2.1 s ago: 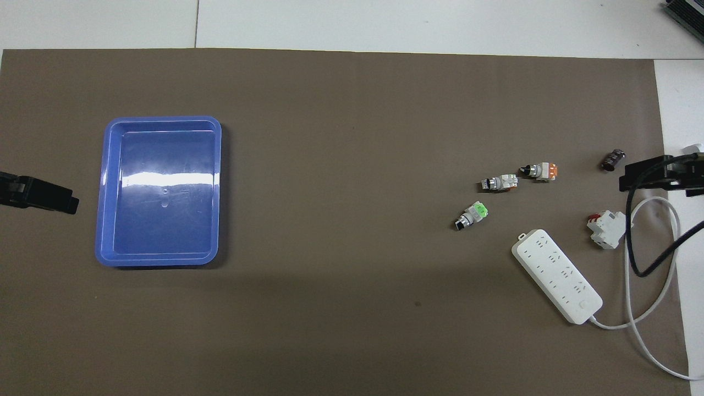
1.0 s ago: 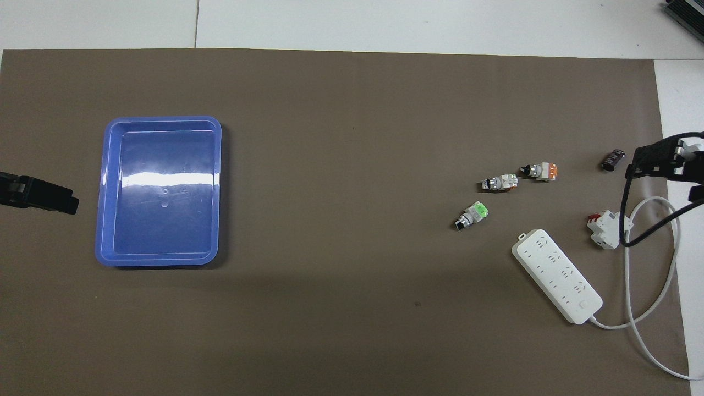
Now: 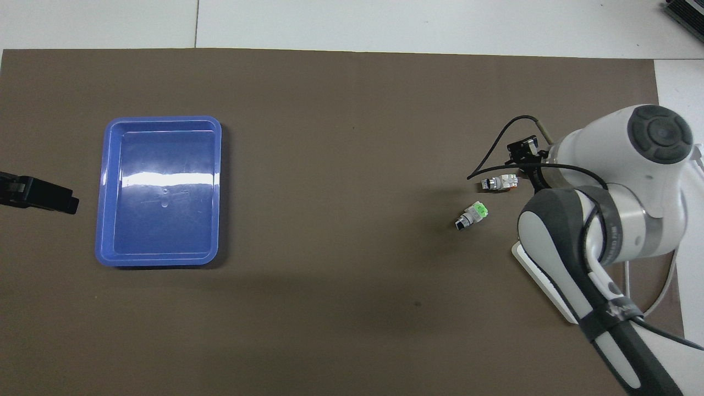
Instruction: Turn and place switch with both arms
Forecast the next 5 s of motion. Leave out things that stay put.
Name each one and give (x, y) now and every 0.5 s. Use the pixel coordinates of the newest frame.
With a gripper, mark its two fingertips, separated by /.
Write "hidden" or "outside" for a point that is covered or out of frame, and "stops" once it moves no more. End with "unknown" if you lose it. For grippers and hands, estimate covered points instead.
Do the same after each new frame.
rotary switch with green base: (472, 216) (472, 216) (472, 216) (472, 216) (471, 219) (466, 217) (385, 179) (295, 209) (285, 226) stops
robot's left gripper: (69, 205)/(6, 197) (69, 205)/(6, 197) (69, 205)/(6, 197) (69, 205)/(6, 197) (69, 205)/(6, 197) (69, 205)/(6, 197) (74, 212)/(11, 203) (107, 214)/(49, 203) (166, 195)/(126, 197) (200, 204)/(154, 209) (227, 218)/(174, 213)
robot's right gripper: (542, 203)/(520, 162) (500, 226)/(482, 190) (495, 239)/(477, 204) (491, 235)/(476, 199) (485, 229)/(475, 205) (480, 225)/(473, 209) (396, 190)/(394, 168) (300, 221)/(298, 196) (290, 241)/(287, 216) stops

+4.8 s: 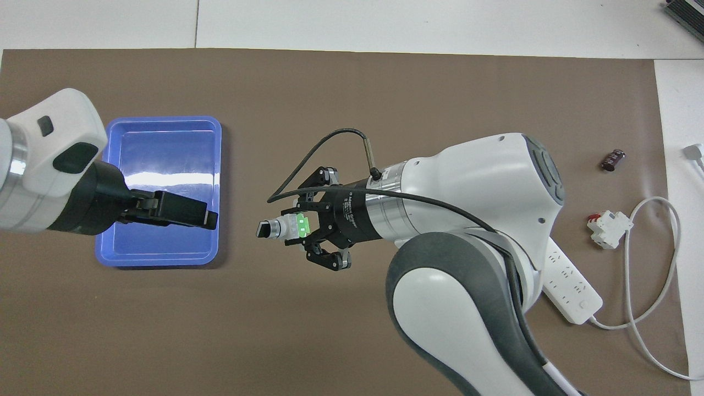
robot's left gripper: (212, 220)/(161, 217) (238, 208)/(201, 211) (266, 211)/(235, 218) (269, 217)/(246, 224) (267, 223)/(249, 228) (266, 222)/(252, 227) (266, 226)/(258, 228) (265, 228)/(261, 230) (265, 225)/(262, 230) (264, 221)/(263, 227) (263, 219)/(264, 226)

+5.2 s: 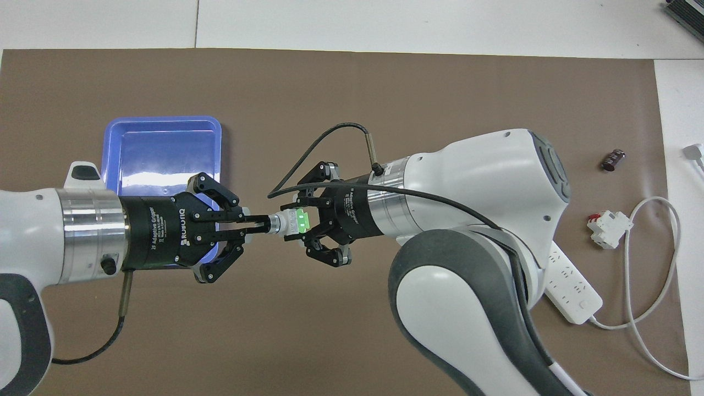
rotary switch with green base: (285, 223) (283, 219) (261, 213) (232, 224) (199, 238) (178, 234) (180, 228) stops
robot's left gripper: (263, 218)/(264, 225) (262, 216)/(262, 223) (241, 208)/(242, 215) (217, 218)/(216, 224) (183, 241)/(178, 244) (166, 233)/(161, 233) (168, 226)/(163, 225) (175, 214)/(147, 211) (150, 193)/(100, 183) (96, 178)/(33, 164) (73, 192)/(9, 181)
robot's right gripper: (290, 237)/(286, 211) (292, 241)/(287, 208) (302, 256)/(291, 199) (309, 254)/(293, 198) (377, 214)/(345, 169) (507, 172)/(460, 144) (659, 177)/(601, 161) (702, 186)/(639, 173) (697, 196)/(632, 186) stops

